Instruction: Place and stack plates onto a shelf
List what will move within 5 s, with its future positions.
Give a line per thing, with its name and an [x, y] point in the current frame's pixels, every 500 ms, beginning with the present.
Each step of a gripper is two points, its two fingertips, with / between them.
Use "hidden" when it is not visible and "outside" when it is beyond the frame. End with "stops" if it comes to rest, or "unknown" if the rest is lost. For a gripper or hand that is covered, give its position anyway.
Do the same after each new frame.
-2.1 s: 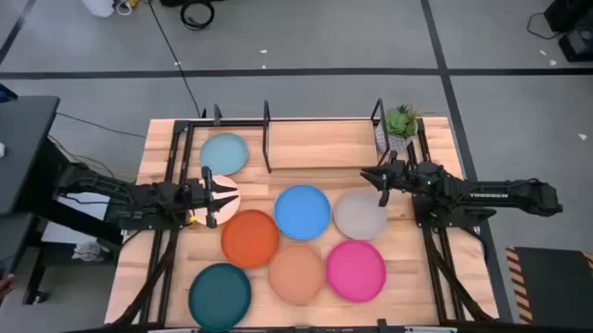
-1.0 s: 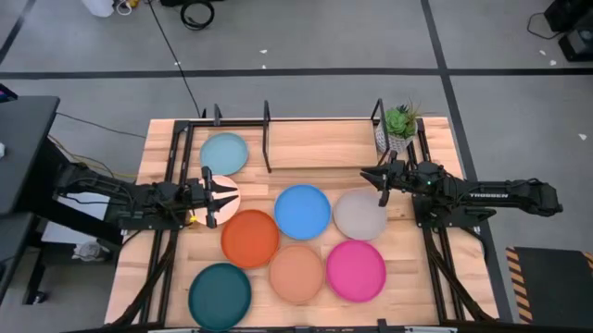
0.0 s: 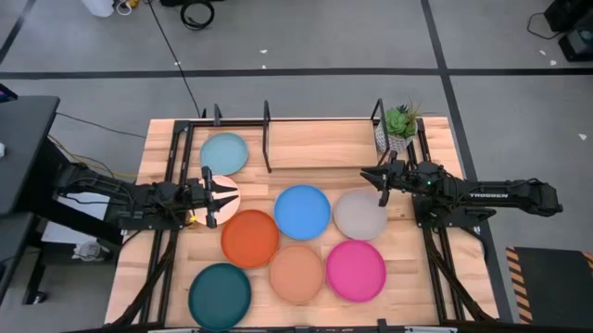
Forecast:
blue plate: [302, 212] [302, 212] [302, 212] [302, 212] [302, 212] [303, 209] [308, 197] [317, 183] [340, 154] [349, 142] [350, 142]
robot's left gripper: [238, 190]/[239, 196] [238, 189]/[238, 195] [232, 196]/[231, 203] [233, 196]/[232, 202] [237, 190]/[236, 196] [238, 176]/[239, 182] [237, 166]/[239, 172] [237, 166]/[239, 173] [245, 168]/[247, 175] [251, 170]/[253, 176] [251, 170]/[253, 176]
robot's right gripper: [360, 173]/[361, 170] [360, 171]/[361, 168] [354, 182]/[354, 179] [338, 206]/[337, 202] [327, 235]/[322, 224] [324, 236]/[319, 228] [322, 223]/[322, 222] [328, 212]/[328, 211] [345, 176]/[345, 175] [349, 166]/[349, 165] [345, 173]/[345, 166]

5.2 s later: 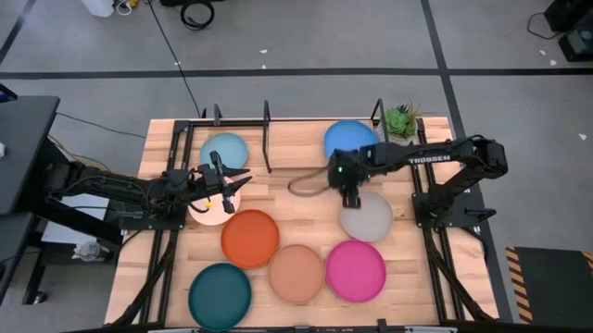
red-orange plate: [250, 239] [250, 239] [250, 239] [250, 239] [249, 239] [248, 239] [250, 222] [270, 204] [307, 160] [329, 137] [339, 139]
robot's left gripper: [251, 170]/[253, 176] [250, 169]/[252, 176] [249, 162]/[251, 168] [252, 183]/[253, 189] [246, 193]/[246, 198] stops
robot's right gripper: [338, 194]/[338, 184] [343, 211]/[341, 202] [318, 236]/[313, 229] [290, 233]/[283, 229] [281, 228]/[275, 226] [279, 233]/[274, 232] [276, 225]/[275, 225] [293, 218]/[293, 218] [329, 181]/[328, 181] [346, 156]/[346, 156] [350, 165]/[350, 160]

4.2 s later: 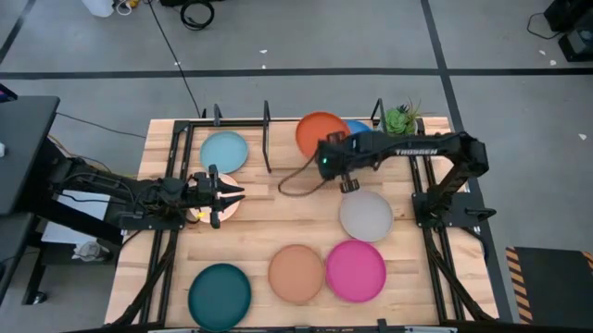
red-orange plate: [323, 136] [333, 138] [343, 139] [350, 141] stops
grey plate: [366, 216] [366, 216] [366, 216] [366, 216] [366, 216] [366, 216] [366, 216] [363, 211] [359, 204] [337, 200] [305, 195]
robot's right gripper: [335, 166]/[335, 166] [347, 160]/[347, 159] [346, 172]/[346, 164] [313, 215]/[310, 207] [336, 231]/[334, 223] [344, 228]/[345, 220] [343, 229]/[345, 222] [344, 228]/[345, 222] [347, 223]/[347, 220] [341, 225]/[341, 225] [323, 216]/[323, 216]

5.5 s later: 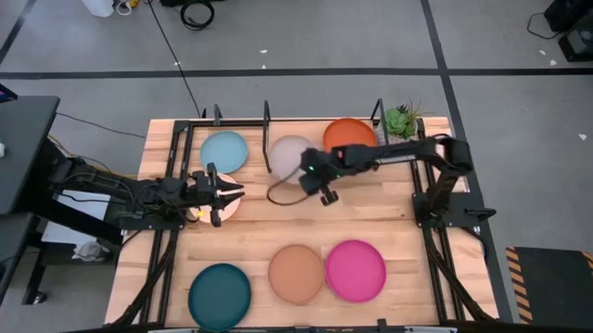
grey plate: [294, 159] [293, 154] [292, 149] [293, 146] [293, 146] [293, 146] [293, 146] [293, 146] [293, 146] hidden hidden
pale pink plate: [214, 197] [214, 197] [214, 197] [214, 197] [214, 197] [214, 197] [236, 204] [287, 188] [296, 150] [296, 144] [293, 144]
robot's left gripper: [244, 186]/[245, 193] [245, 188]/[245, 194] [245, 193]/[245, 199] [244, 197]/[246, 201] [239, 204]/[243, 209] [232, 206]/[238, 212] [241, 217]/[241, 218] [281, 212]/[281, 213] [295, 175]/[295, 175] [292, 160]/[293, 166] [270, 201]/[269, 210]
robot's right gripper: [308, 184]/[308, 184] [303, 168]/[302, 167] [304, 168]/[303, 163] [315, 193]/[314, 187] [320, 199]/[319, 193] [321, 201]/[321, 195] [321, 201]/[320, 195] [329, 199]/[328, 193] [333, 196]/[333, 190] stops

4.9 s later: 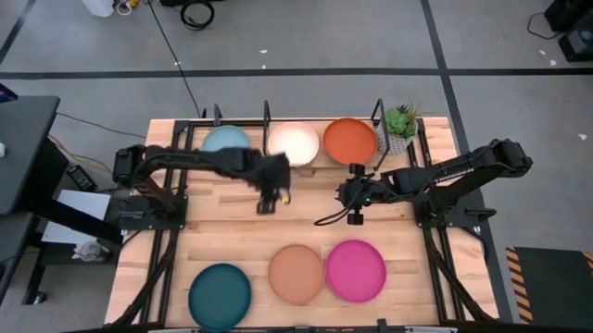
light blue plate: [226, 146] [226, 146] [226, 146] [227, 146] [222, 148] [219, 163] [237, 177] [261, 165] [286, 153] [299, 145] [296, 144]
robot's left gripper: [279, 190]/[278, 199] [247, 208]/[246, 214] [235, 170]/[237, 174] [231, 159]/[235, 168] [230, 168]/[231, 170] [231, 178]/[232, 179] [248, 220]/[248, 221] [294, 202]/[294, 203] [306, 175]/[306, 175] [299, 160]/[300, 169] [268, 238]/[265, 247]

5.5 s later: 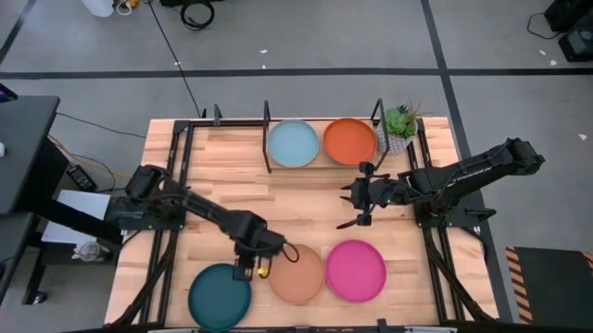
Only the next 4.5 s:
dark teal plate: [220, 296] [220, 296] [220, 296] [228, 303] [250, 266] [271, 229] [281, 211] [282, 205] [286, 200] [289, 195]
robot's left gripper: [247, 259]/[246, 267] [247, 269]/[245, 278] [246, 268]/[243, 276] [240, 272]/[240, 273] [244, 247]/[244, 247] [261, 200]/[261, 200] [269, 182]/[269, 182] [269, 182]/[269, 182] [273, 180]/[273, 181] [280, 172]/[281, 175]
robot's right gripper: [341, 197]/[341, 190] [334, 192]/[334, 186] [333, 190]/[333, 183] [333, 191]/[332, 184] [333, 191]/[332, 185] [326, 210]/[325, 204] [315, 205]/[312, 197] [309, 206]/[305, 199] [306, 202]/[303, 197] [309, 200]/[307, 199]

